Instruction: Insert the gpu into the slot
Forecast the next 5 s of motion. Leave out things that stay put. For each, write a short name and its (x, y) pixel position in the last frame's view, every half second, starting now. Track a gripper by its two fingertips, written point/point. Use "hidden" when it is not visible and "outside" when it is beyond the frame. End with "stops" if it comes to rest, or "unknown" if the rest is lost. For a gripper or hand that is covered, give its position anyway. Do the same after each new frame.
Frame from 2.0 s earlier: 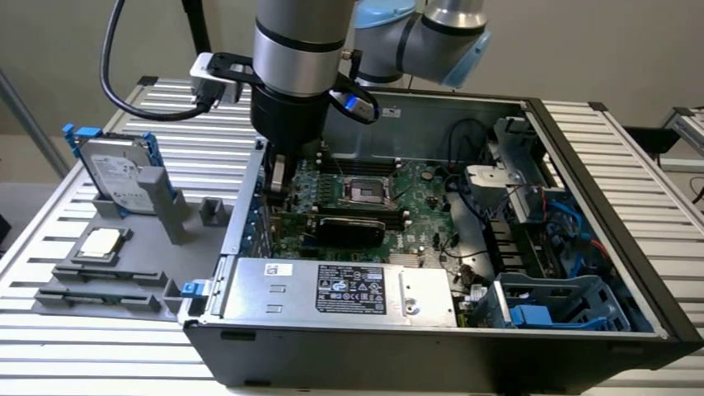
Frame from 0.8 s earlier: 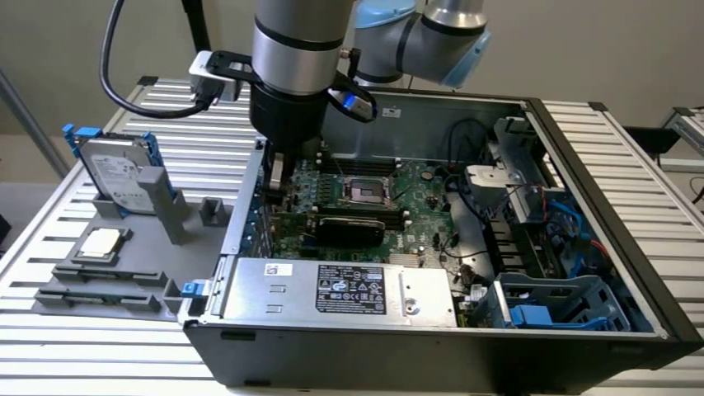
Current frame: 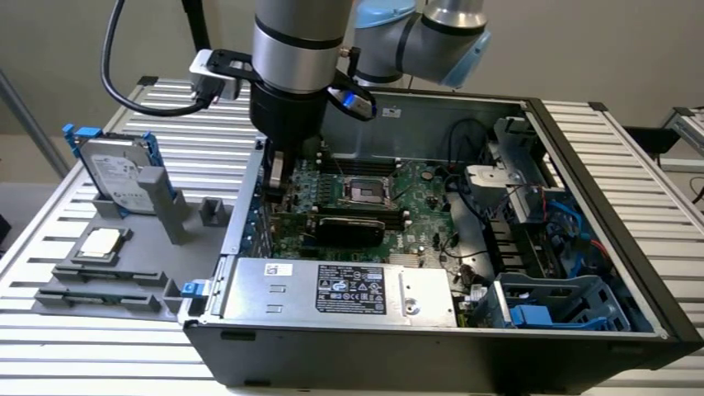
gripper: (274, 197)/(274, 197) (273, 196)/(273, 196) (272, 196)/(272, 196) (272, 196)/(272, 196) (272, 196)/(272, 196) (272, 196)/(272, 196) (274, 194)/(274, 194) (284, 192)/(284, 192) (296, 189)/(296, 189) (309, 188)/(309, 189) (324, 189)/(324, 189)

